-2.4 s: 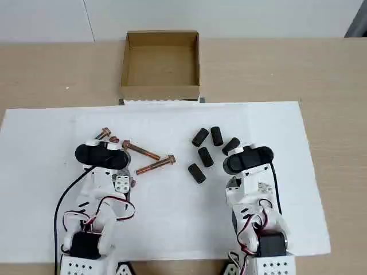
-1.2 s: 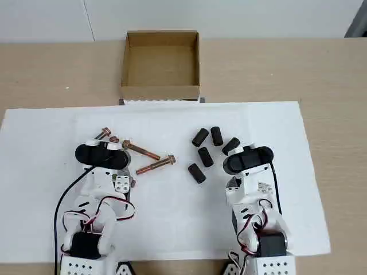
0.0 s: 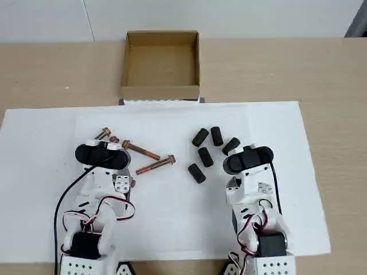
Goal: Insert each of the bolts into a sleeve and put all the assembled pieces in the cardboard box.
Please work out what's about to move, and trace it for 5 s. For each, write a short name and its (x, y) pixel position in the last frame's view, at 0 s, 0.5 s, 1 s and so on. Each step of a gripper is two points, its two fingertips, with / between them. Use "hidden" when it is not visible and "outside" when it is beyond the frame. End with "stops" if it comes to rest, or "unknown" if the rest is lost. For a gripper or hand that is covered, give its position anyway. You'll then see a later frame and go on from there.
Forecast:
left gripper: (118, 156)/(123, 156) (118, 156)/(123, 156) (118, 156)/(123, 156) (118, 156)/(123, 156) (113, 156)/(119, 156) (108, 149)/(114, 150) (102, 140)/(110, 141) (99, 143)/(107, 144) stops
right gripper: (233, 165)/(239, 164) (233, 165)/(239, 163) (233, 164)/(239, 163) (233, 164)/(239, 163) (242, 158)/(248, 157) (249, 146)/(255, 145) (245, 139)/(252, 138) (230, 144)/(238, 144) (221, 139)/(234, 143) (221, 142)/(236, 150) (224, 143)/(237, 151)

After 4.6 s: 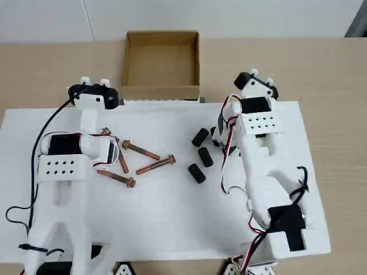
black cylindrical sleeve: (231, 146) (231, 146) (233, 142) (235, 138) (243, 135) (258, 148) (255, 153) (251, 157) (248, 161) (248, 161) hidden
copper-coloured flange bolt: (156, 164) (156, 164) (156, 164) (156, 164) (156, 164) (156, 164) (156, 164) (156, 164) (156, 164) (154, 162) (151, 152)
left gripper: (100, 144)/(108, 145) (100, 144)/(108, 145) (101, 146)/(109, 147) (102, 148)/(110, 149) (105, 148)/(114, 150) (118, 144)/(127, 150) (132, 149)/(141, 156) (146, 153)/(156, 163) (158, 157)/(167, 167) (159, 157)/(164, 162) (157, 146)/(161, 151)
right gripper: (221, 143)/(236, 151) (224, 143)/(237, 151) (226, 138)/(239, 146) (229, 134)/(240, 141) (237, 133)/(249, 138) (252, 148)/(264, 150) (248, 153)/(261, 153) (245, 158)/(257, 157) (242, 162)/(254, 160) (241, 161)/(254, 159) (241, 157)/(254, 154)

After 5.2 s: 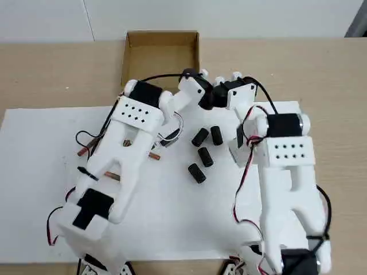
black cylindrical sleeve: hidden (245, 146) (253, 144) (257, 147) (253, 152) (224, 160) (191, 170) (179, 174) stops
copper-coloured flange bolt: (150, 148) (157, 141) (153, 133) (147, 134) (144, 139) (143, 140) (151, 144) (164, 151) (164, 153) (162, 154) (167, 160)
left gripper: (156, 142)/(161, 146) (157, 133)/(163, 136) (150, 125)/(157, 126) (143, 125)/(150, 126) (139, 131)/(147, 133) (134, 133)/(143, 135) (137, 136)/(148, 138) (149, 143)/(161, 144) (150, 144)/(161, 146) (148, 145)/(159, 147) (153, 151)/(169, 153)
right gripper: (241, 156)/(253, 152) (239, 150)/(252, 147) (246, 147)/(260, 146) (250, 151)/(264, 150) (246, 156)/(260, 155) (218, 164)/(231, 160) (185, 174)/(197, 166) (173, 178)/(185, 170) stops

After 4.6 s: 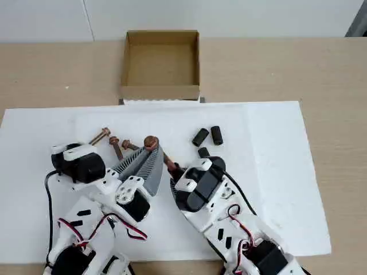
black cylindrical sleeve: (179, 174) (178, 172) (177, 170) (181, 170) (188, 169) (198, 155) (192, 102) (180, 62) (178, 60) hidden hidden
copper-coloured flange bolt: (162, 155) (168, 161) (175, 168) (181, 169) (188, 169) (198, 155) (191, 100) (179, 60) (177, 58) (175, 61) hidden
left gripper: (147, 146)/(158, 147) (155, 152)/(172, 155) (163, 159)/(185, 163) (154, 152)/(170, 156) (138, 146)/(146, 148) (113, 150)/(119, 152) (110, 159)/(117, 161) (109, 166)/(116, 167) stops
right gripper: (173, 178)/(185, 170) (172, 177)/(184, 168) (172, 175)/(184, 166) (175, 174)/(188, 166) (182, 173)/(194, 166) (191, 160)/(204, 153) (185, 107)/(198, 101) (174, 67)/(187, 62) (172, 62)/(184, 58) (169, 61)/(187, 57) (176, 66)/(194, 62)

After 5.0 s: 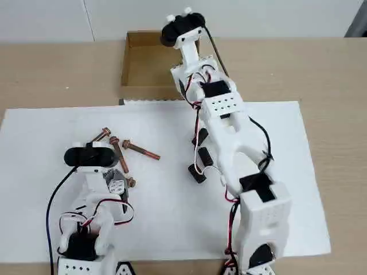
black cylindrical sleeve: hidden hidden (217, 136) (217, 136) (217, 136) (219, 135) hidden (237, 136) hidden hidden hidden
left gripper: (109, 167)/(116, 168) (109, 167)/(116, 168) (109, 167)/(116, 168) (109, 167)/(116, 168) (109, 167)/(116, 168) (109, 167)/(116, 168) (109, 163)/(116, 164) (99, 149)/(106, 150) (88, 135)/(95, 136) (79, 136)/(88, 140) (78, 137)/(87, 144)
right gripper: (176, 66)/(194, 62) (192, 93)/(209, 90) (206, 118)/(223, 117) (210, 132)/(225, 131) (210, 137)/(225, 135) (213, 135)/(226, 134) (217, 126)/(229, 124) (227, 133)/(239, 131) (233, 132)/(245, 130) (234, 129)/(247, 127) (227, 130)/(240, 127)

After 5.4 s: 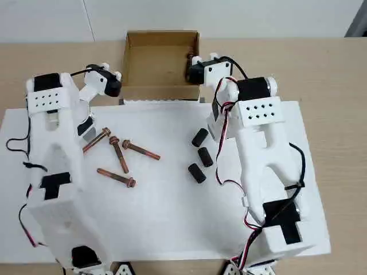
black cylindrical sleeve: hidden hidden hidden hidden hidden (211, 142) (217, 149) (228, 154) (232, 164) (207, 168) (182, 171)
copper-coloured flange bolt: (95, 142) (95, 142) (95, 142) (94, 140) (93, 137) hidden (132, 128) (137, 134) (137, 146) (134, 152) (132, 156)
left gripper: (80, 133)/(89, 143) (86, 130)/(96, 140) (91, 132)/(99, 143) (95, 132)/(101, 141) (96, 127)/(100, 133) (101, 124)/(106, 129) (122, 121)/(129, 125) (135, 125)/(144, 129) (133, 137)/(143, 140) (126, 144)/(137, 144) (120, 147)/(132, 147)
right gripper: (218, 131)/(231, 128) (218, 131)/(231, 128) (218, 131)/(231, 128) (218, 131)/(231, 128) (217, 131)/(229, 128) (209, 139)/(222, 135) (211, 153)/(224, 149) (222, 158)/(235, 154) (225, 167)/(239, 163) (201, 173)/(214, 167) (176, 176)/(189, 168)

